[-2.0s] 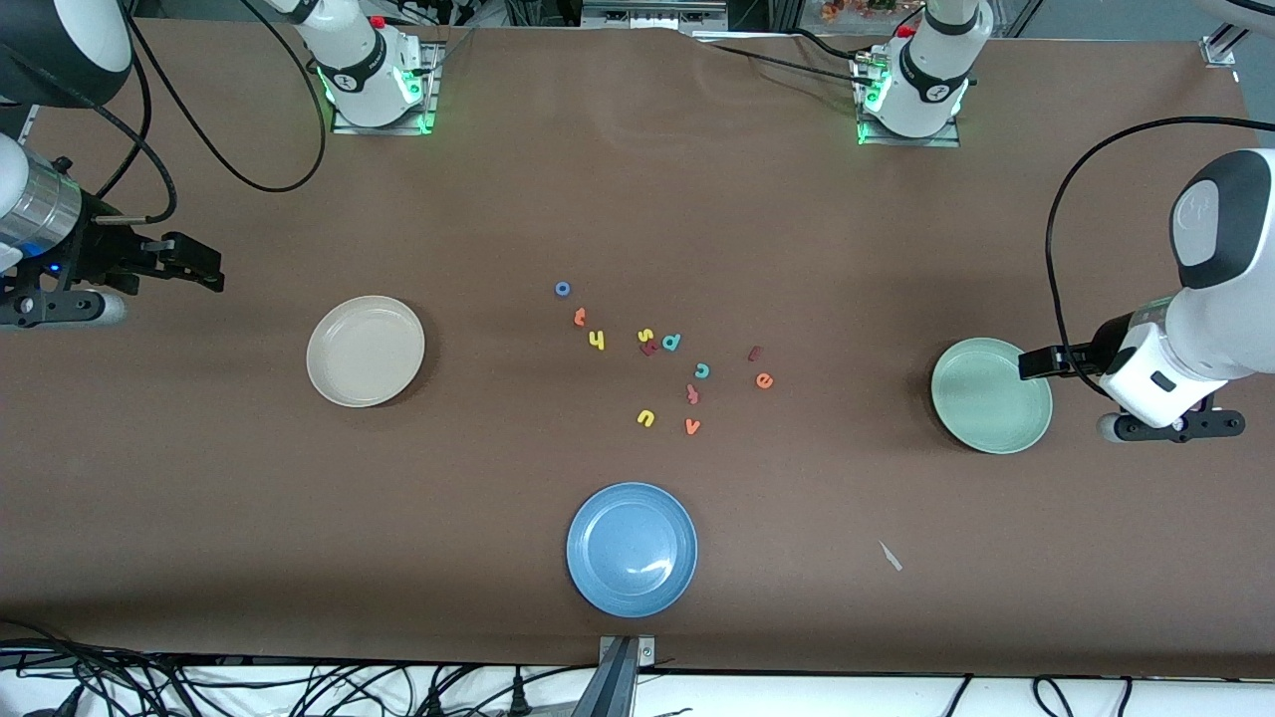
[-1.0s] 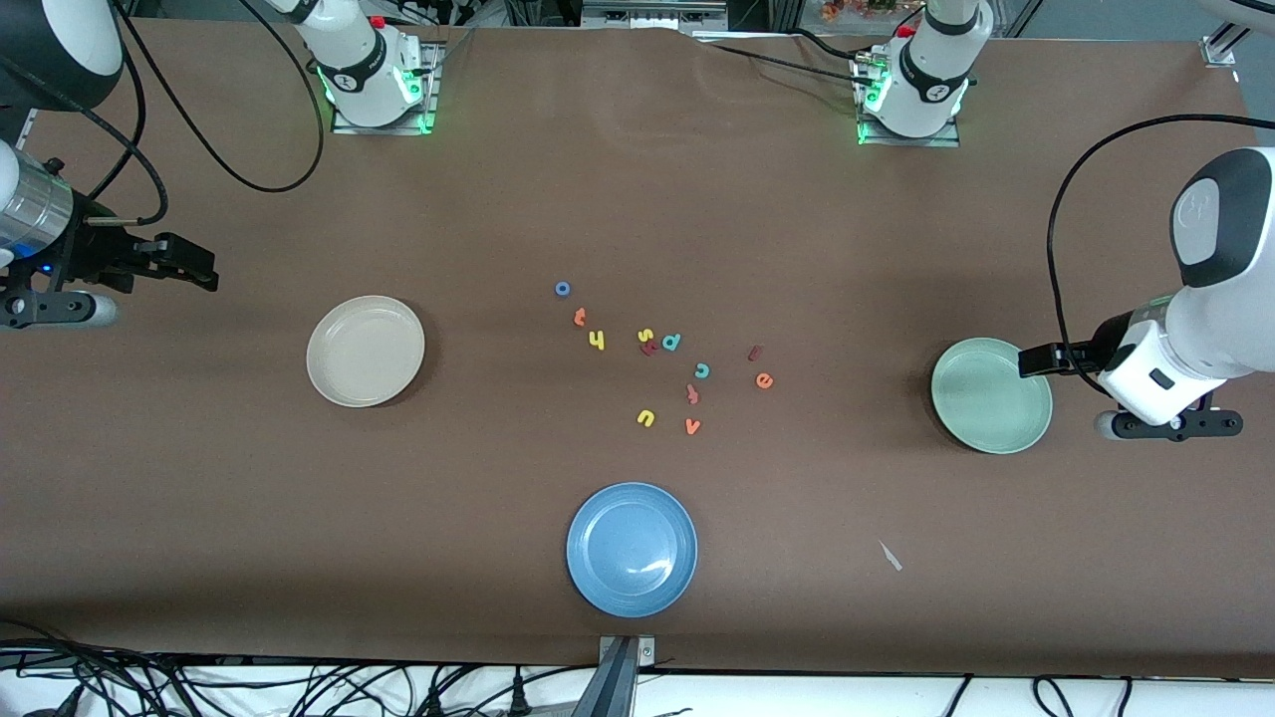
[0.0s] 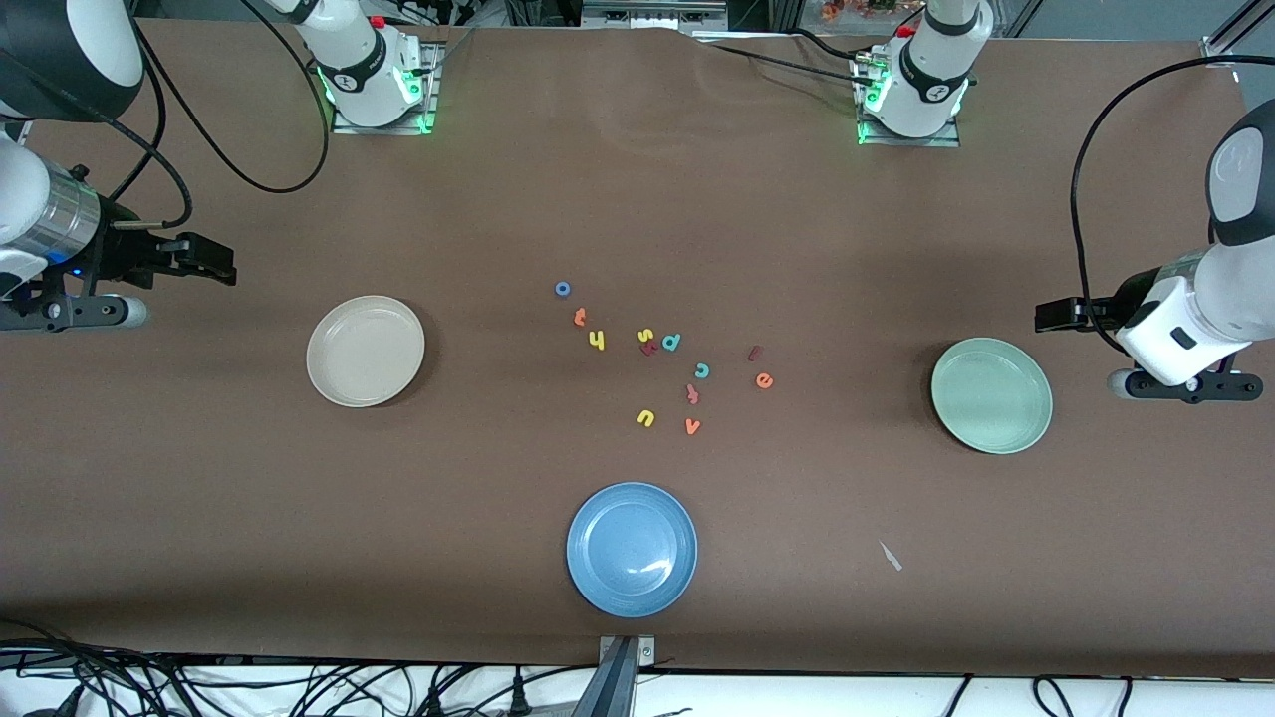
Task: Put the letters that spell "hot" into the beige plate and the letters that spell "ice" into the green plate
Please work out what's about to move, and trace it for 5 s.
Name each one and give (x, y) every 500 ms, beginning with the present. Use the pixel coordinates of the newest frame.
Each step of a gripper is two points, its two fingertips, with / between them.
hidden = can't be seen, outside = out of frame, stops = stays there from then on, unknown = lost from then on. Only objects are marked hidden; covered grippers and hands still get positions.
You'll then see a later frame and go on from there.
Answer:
robot's right gripper: (156, 281)/(231, 278) (161, 282)/(236, 278) (162, 282)/(236, 278) (162, 282)/(237, 278) (163, 282)/(237, 279) (163, 282)/(237, 279) (164, 282)/(239, 278) (169, 285)/(243, 281) (169, 286)/(242, 282) (188, 297)/(260, 292) (304, 319)/(373, 313)

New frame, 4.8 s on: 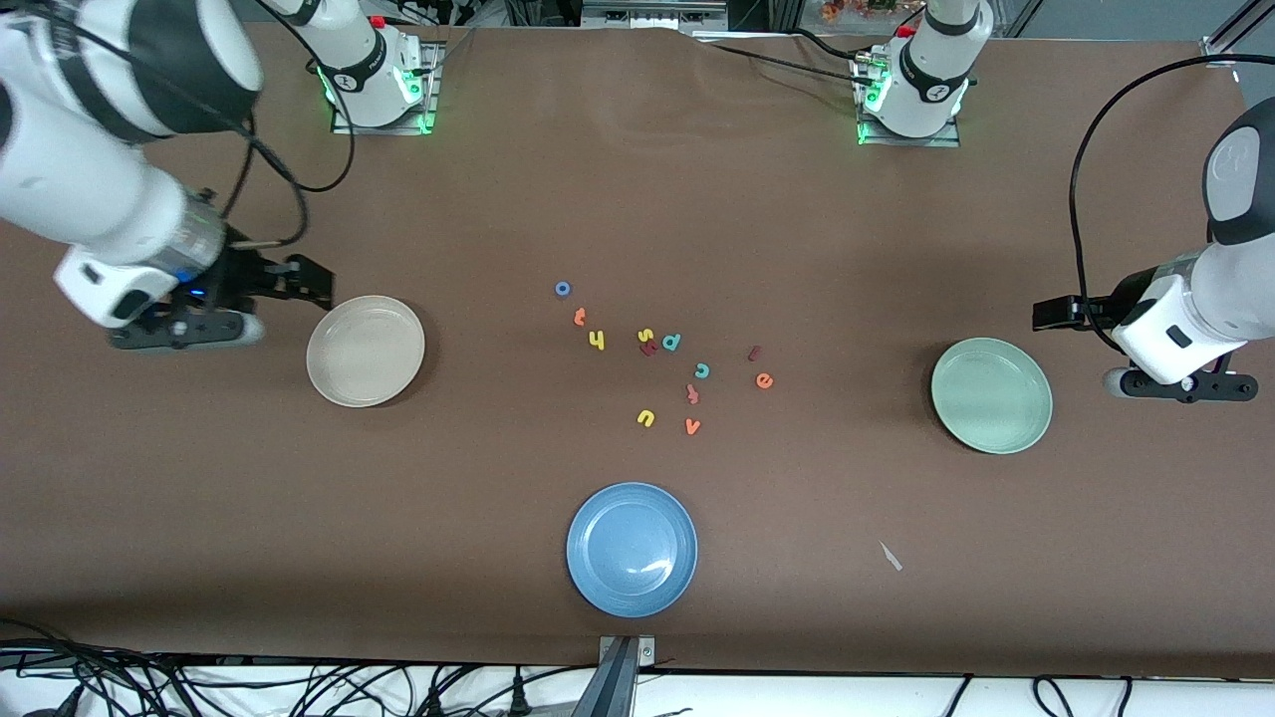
robot's left gripper: (1038, 322)/(1110, 325) (1040, 332)/(1113, 335) (1064, 336)/(1143, 339) (1068, 339)/(1149, 342) (1070, 339)/(1151, 342) (1072, 339)/(1153, 342) (1084, 338)/(1165, 342) (1085, 338)/(1167, 341) (1082, 339)/(1162, 342) (1021, 349)/(1094, 345) (897, 388)/(957, 363)
robot's right gripper: (254, 309)/(325, 303) (375, 331)/(442, 326) (437, 336)/(501, 331) (475, 308)/(532, 304) (527, 272)/(578, 273) (529, 281)/(578, 277) (536, 285)/(584, 281) (544, 287)/(588, 283) (561, 289)/(578, 287) (556, 293)/(571, 291) (455, 324)/(473, 321)

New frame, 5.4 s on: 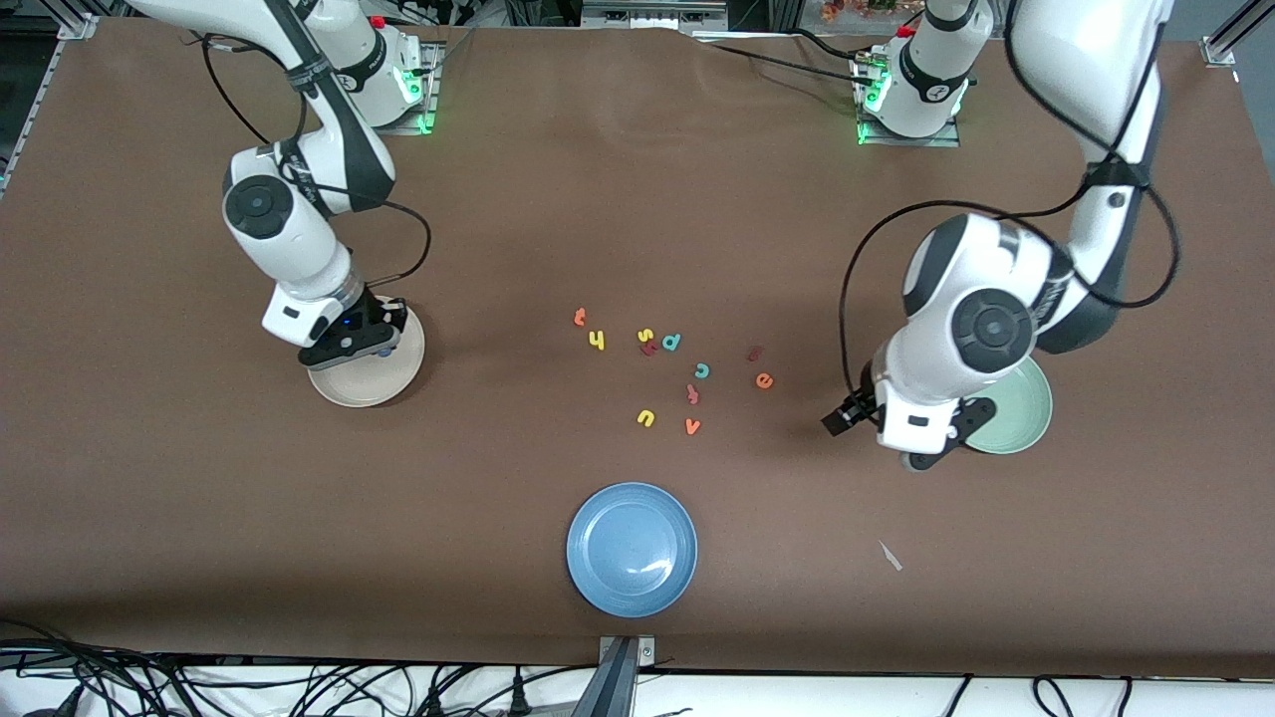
orange letter e: (763, 380) (763, 380) hidden hidden hidden hidden hidden hidden hidden (994, 376) hidden
robot's left gripper: (833, 419)/(880, 384) (771, 419)/(807, 384) (743, 395)/(777, 365) (750, 388)/(770, 371) (755, 384)/(768, 373) (775, 387)/(785, 379) (915, 342)/(930, 337) (1023, 346)/(1038, 344) (989, 375)/(1008, 372) (963, 364)/(1017, 357) (831, 330)/(889, 320)
robot's right gripper: (373, 351)/(390, 345) (355, 353)/(397, 341) (458, 331)/(502, 327) (524, 312)/(567, 316) (548, 298)/(588, 307) (557, 299)/(595, 305) (560, 306)/(595, 311) (560, 317)/(592, 321) (572, 323)/(582, 324) (507, 351)/(517, 352) (451, 327)/(463, 327)

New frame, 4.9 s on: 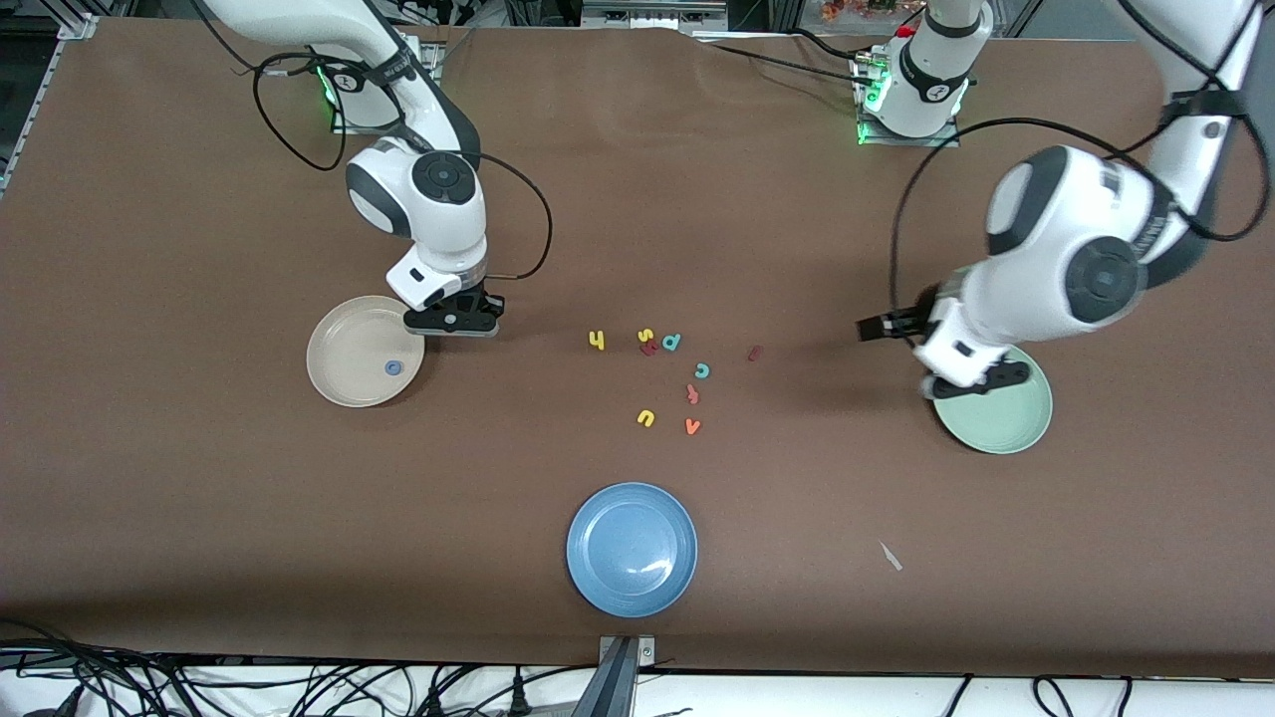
dark red letter i: (755, 353) (755, 353) hidden hidden hidden hidden hidden hidden hidden (970, 386) (970, 386)
robot's left gripper: (871, 332)/(929, 321) (752, 339)/(807, 333) (727, 351)/(775, 346) (726, 348)/(765, 344) (739, 356)/(773, 353) (743, 356)/(764, 354) (755, 359)/(758, 358) (822, 361)/(825, 360) (1012, 340)/(1016, 339) (992, 380)/(995, 380) (973, 397)/(1000, 395)
robot's right gripper: (458, 334)/(469, 335) (401, 326)/(413, 324) (361, 353)/(374, 351) (374, 353)/(409, 349) (491, 329)/(527, 331) (555, 332)/(592, 333) (569, 337)/(606, 334) (583, 330)/(617, 326) (590, 334)/(611, 331) stops

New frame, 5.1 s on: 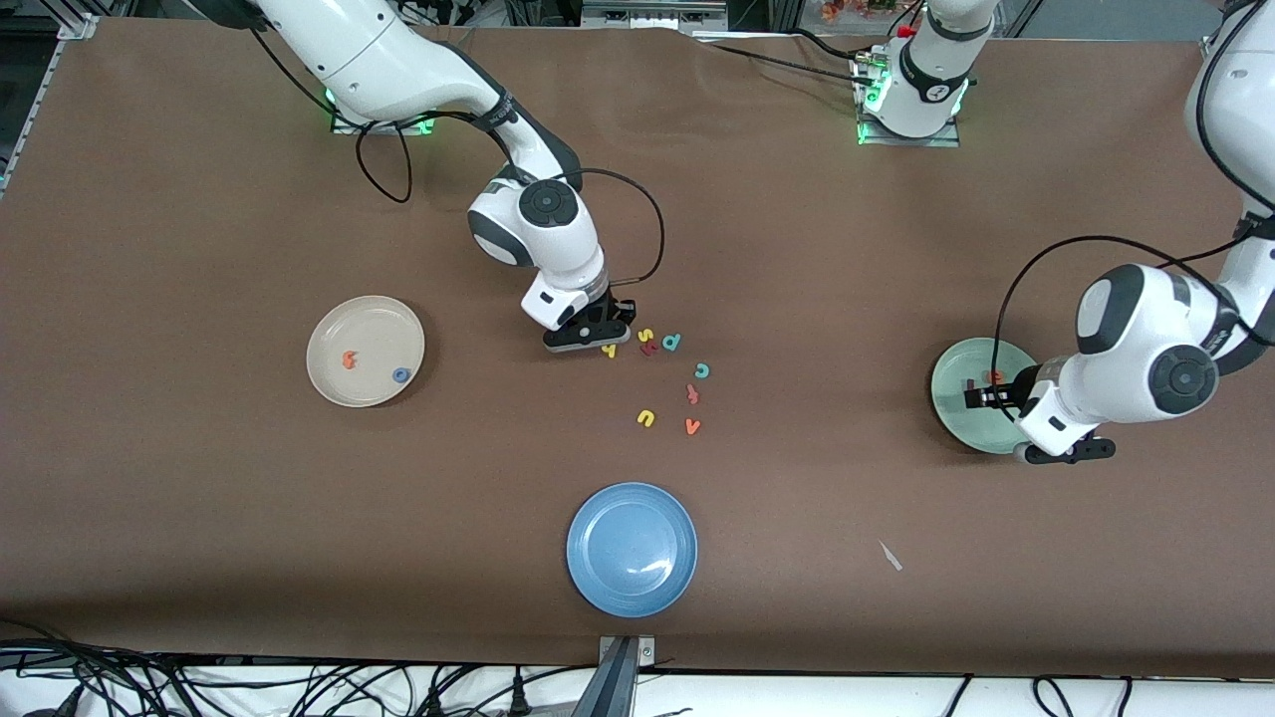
yellow letter h: (608, 349) hidden hidden hidden hidden hidden hidden hidden (544, 351) hidden hidden
robot's left gripper: (971, 399)/(1005, 396) (886, 370)/(941, 358) (756, 355)/(809, 337) (703, 368)/(746, 351) (696, 371)/(728, 358) (694, 372)/(723, 360) (687, 371)/(717, 359) (689, 370)/(712, 360) (696, 370)/(708, 365) (715, 383)/(719, 381) (824, 357)/(829, 354)
robot's right gripper: (598, 341)/(610, 339) (589, 354)/(608, 352) (591, 356)/(616, 355) (596, 357)/(622, 359) (609, 346)/(634, 348) (605, 348)/(631, 350) (610, 350)/(628, 351) (591, 359)/(607, 360) (521, 334)/(537, 335) (411, 319)/(428, 318) (336, 334)/(355, 332)

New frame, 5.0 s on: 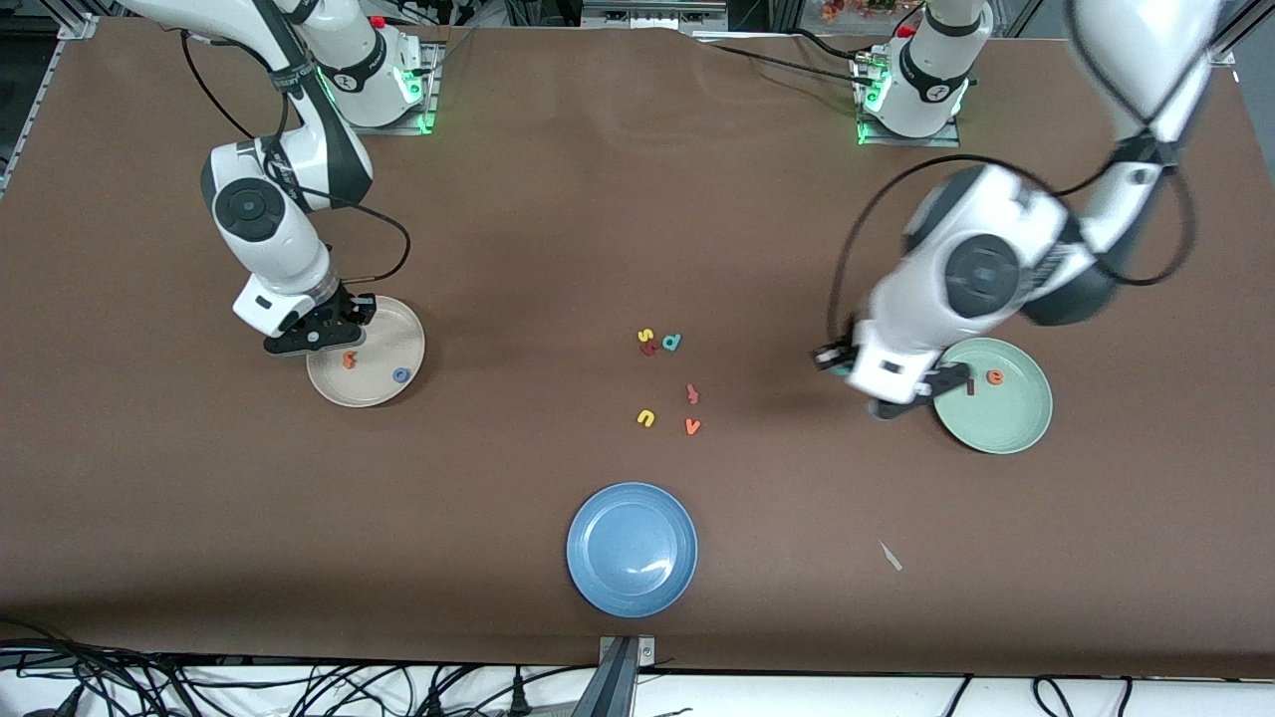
robot's left gripper: (834, 354)/(839, 352) (1026, 343)/(1037, 342) (1010, 370)/(1039, 367) (1112, 369)/(1183, 359) (1225, 329)/outside (1221, 293)/outside (1221, 293)/outside (1215, 286)/outside (1205, 291)/outside (1105, 314)/(1186, 318) (1111, 310)/(1193, 315)
robot's right gripper: (335, 334)/(355, 331) (322, 334)/(371, 327) (288, 328)/(348, 325) (203, 285)/(273, 283) (173, 267)/(246, 259) (165, 261)/(240, 253) (166, 263)/(241, 255) (156, 262)/(230, 256) stops

